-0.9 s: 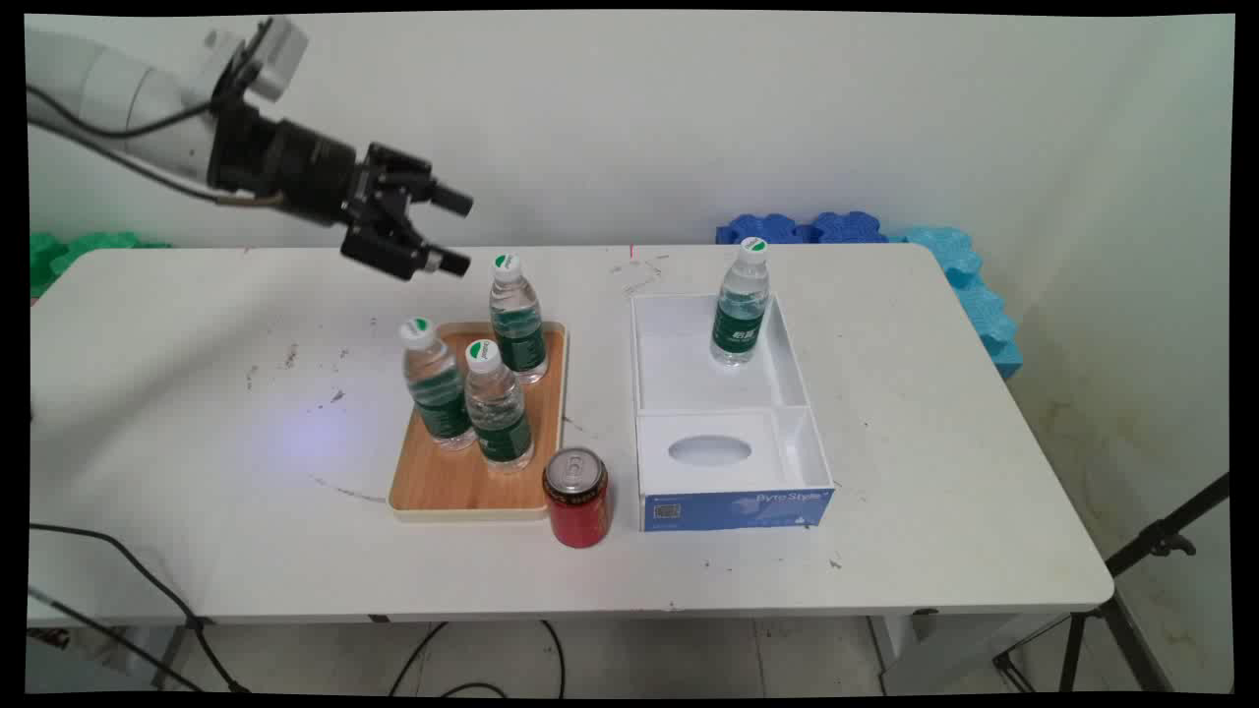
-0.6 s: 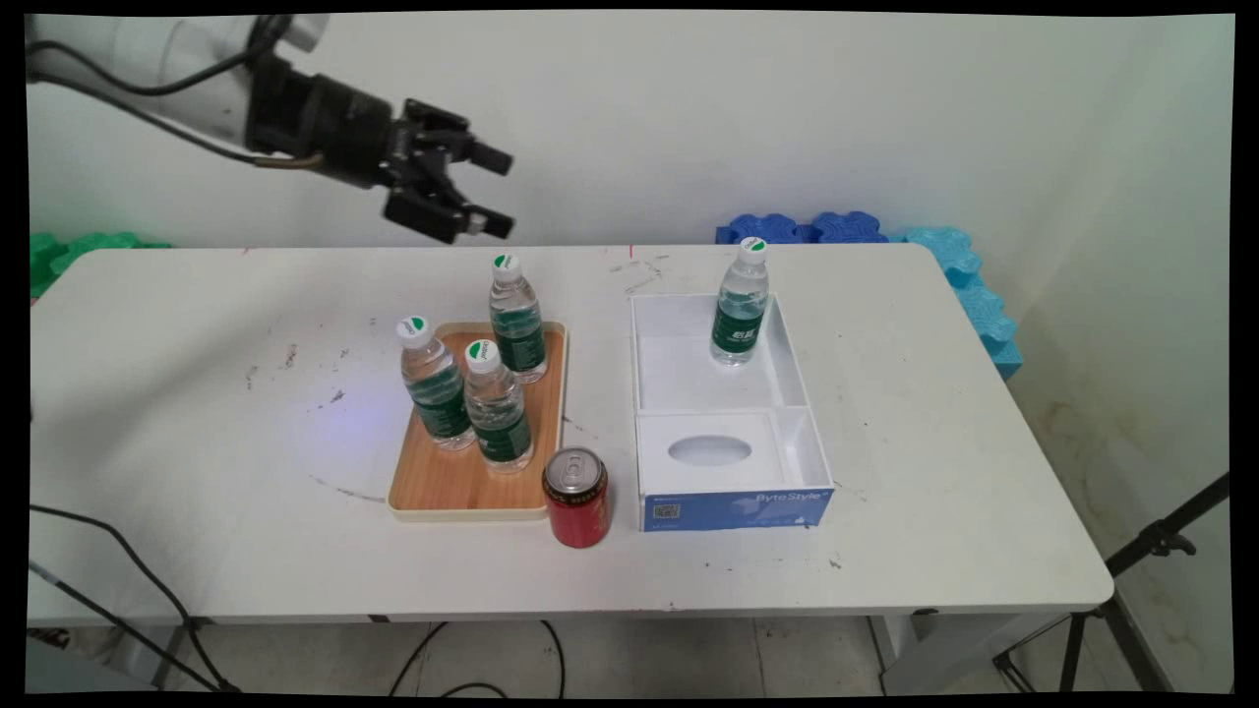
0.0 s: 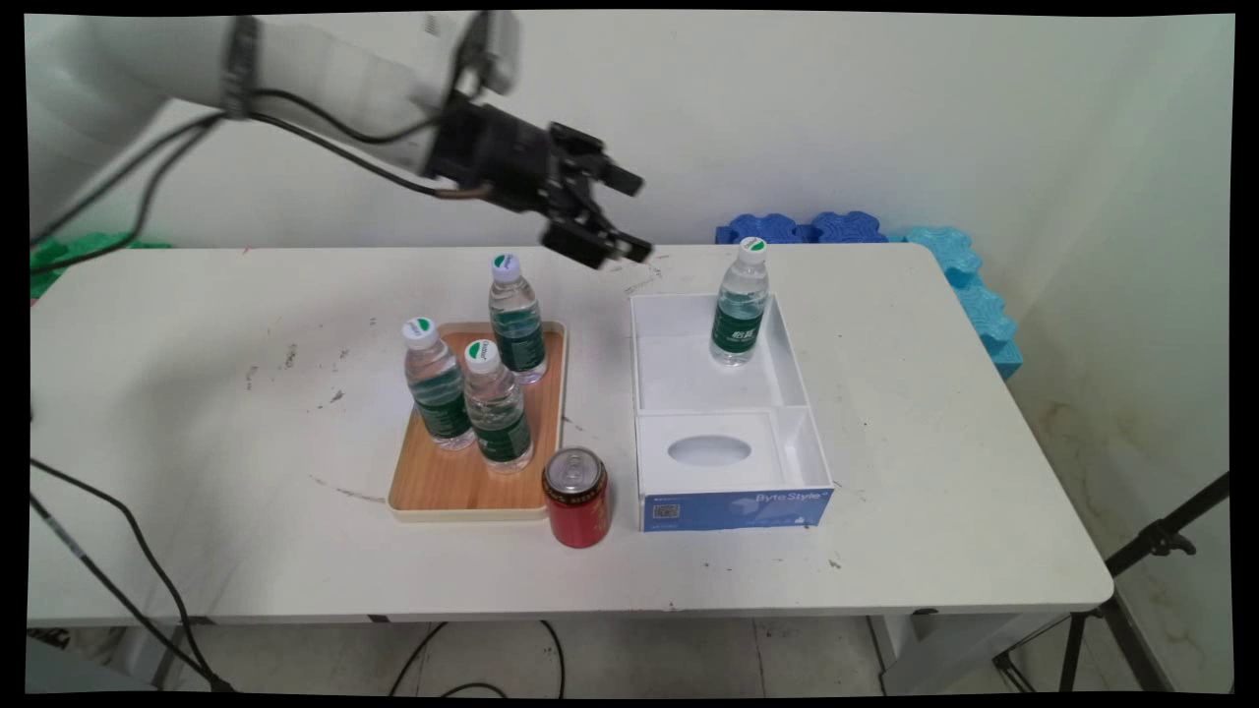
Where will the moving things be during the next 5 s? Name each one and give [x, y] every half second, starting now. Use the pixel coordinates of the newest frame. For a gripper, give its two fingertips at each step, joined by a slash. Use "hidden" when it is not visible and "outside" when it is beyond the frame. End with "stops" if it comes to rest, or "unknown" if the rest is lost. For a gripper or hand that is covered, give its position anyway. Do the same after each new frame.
water bottle with green label: [740, 307] [740, 307] [740, 307] [741, 304] [740, 288] [716, 225] [633, 172] [549, 191] [475, 228] [455, 282] [458, 301]
black two-finger gripper: [649, 252]/[639, 185] [728, 267]/[712, 204] [751, 285]/[734, 232] [765, 284]/[750, 245] [766, 265]/[750, 233] [742, 201]/[726, 172] [655, 149]/[641, 119] [570, 171]/[558, 142] [494, 212]/[487, 183] [474, 264]/[467, 235] [474, 285]/[468, 256]

